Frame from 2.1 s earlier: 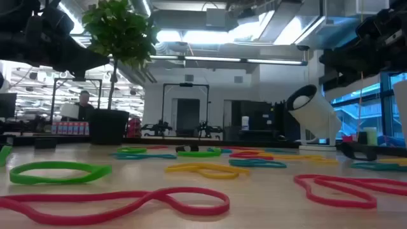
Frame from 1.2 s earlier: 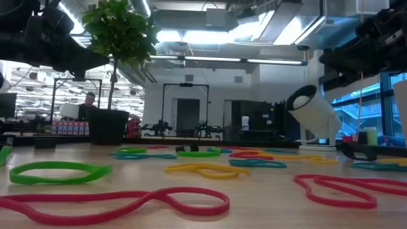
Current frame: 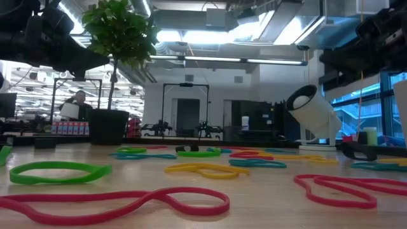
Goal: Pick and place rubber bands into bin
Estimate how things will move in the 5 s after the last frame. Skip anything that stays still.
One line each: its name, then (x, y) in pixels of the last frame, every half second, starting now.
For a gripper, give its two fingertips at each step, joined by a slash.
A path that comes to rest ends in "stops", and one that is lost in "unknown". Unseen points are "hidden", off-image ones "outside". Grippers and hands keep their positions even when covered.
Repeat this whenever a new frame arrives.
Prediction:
robot's right gripper: (320, 58)/(320, 58) (313, 50)/(313, 50) (292, 73)/(292, 73) (333, 115)/(340, 115) (336, 132)/(348, 134) (349, 157)/(360, 155) (345, 138)/(345, 138) (357, 57)/(358, 57) outside outside outside

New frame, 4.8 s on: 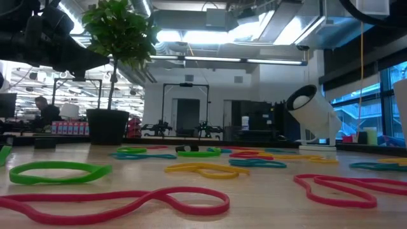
white bin: (402, 111) (400, 114) (394, 126) stops
robot's left gripper: (109, 62)/(109, 62) (109, 62)/(109, 62) (109, 62)/(109, 62) (109, 62)/(109, 62) (109, 62)/(109, 62) (109, 62)/(109, 62) (111, 62)/(111, 62) (114, 66)/(114, 66) (126, 84)/(126, 84) (149, 101)/(149, 101) (144, 132)/(144, 134)
robot's right gripper: outside outside outside outside outside outside outside (362, 86)/(362, 86) (331, 80)/(331, 80) stops

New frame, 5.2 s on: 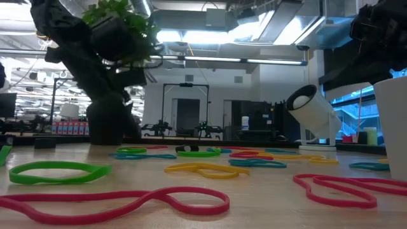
green rubber band: (132, 150) (132, 150) (133, 151) (134, 150) (145, 138) (184, 101) (231, 63) (266, 53) (276, 52) (280, 52) (284, 53)
robot's left gripper: (139, 140)/(138, 142) (133, 155)/(132, 157) (139, 152)/(139, 152) (138, 152)/(138, 152) (146, 136)/(146, 136) (193, 82)/(193, 82) (243, 51)/(243, 51) (278, 41)/(278, 41) (280, 38)/(280, 38) (280, 38)/(280, 38) (264, 44)/(266, 47)
robot's right gripper: (334, 83)/(334, 83) (334, 83)/(334, 84) (334, 83)/(333, 83) (333, 81)/(332, 81) (332, 80)/(332, 81) (330, 78)/(329, 79) (307, 41)/(306, 45) (290, 43)/(289, 49) (282, 46)/(283, 51) (282, 48)/(282, 49) (282, 47)/(282, 47)

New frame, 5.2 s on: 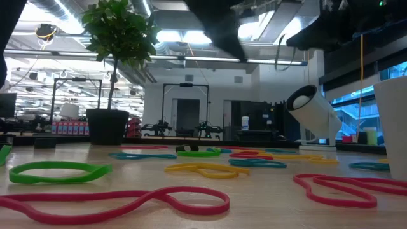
green rubber band: (286, 53) (343, 47) (389, 42) hidden hidden hidden hidden hidden hidden hidden hidden
yellow rubber band: (306, 158) (306, 158) (306, 158) (306, 158) (306, 158) (306, 158) (306, 158) (306, 158) (306, 158) (307, 157) (307, 142)
robot's left gripper: (244, 61)/(245, 63) (210, 89)/(211, 89) (180, 80)/(180, 80) (179, 83)/(179, 83) (179, 83)/(180, 83) (180, 83)/(180, 83) (179, 85)/(179, 85) (170, 69)/(170, 69) (164, 71)/(164, 71) stops
robot's right gripper: (286, 43)/(286, 43) (323, 33)/(323, 33) outside outside outside outside (360, 85)/(360, 85) (292, 117)/(293, 117) (299, 150)/(299, 148) (307, 168)/(307, 166) (312, 130)/(312, 130)

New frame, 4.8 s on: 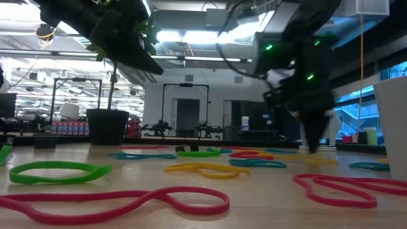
yellow rubber band: (308, 157) (306, 120) (342, 77) (378, 35) (402, 51) hidden hidden hidden hidden hidden hidden
robot's right gripper: (312, 155)/(312, 155) (322, 95)/(322, 95) (360, 37)/(360, 37) outside outside outside outside outside outside outside (334, 85)/(334, 86)

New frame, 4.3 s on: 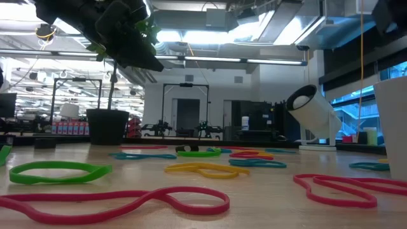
black band: (187, 149) (187, 149) (187, 149) (187, 149) (187, 149) (187, 149) (187, 149) (187, 149) (187, 149) (209, 138) (258, 101)
robot's left gripper: (163, 70)/(163, 70) (161, 72)/(161, 72) (161, 72)/(161, 72) (162, 72)/(162, 72) (163, 73)/(165, 71) (169, 83)/(173, 82) (178, 111)/(181, 112) (189, 140)/(193, 141) (188, 154)/(189, 154) (214, 132)/(214, 132) (265, 77)/(265, 77)
robot's right gripper: outside (380, 84)/(379, 84) (301, 99)/(301, 99) (283, 95)/(283, 95) (293, 110)/(293, 110) (299, 116)/(299, 116) (300, 117)/(300, 117) (300, 117)/(300, 117) (301, 118)/(300, 118) (302, 119)/(302, 119) (303, 121)/(303, 121)

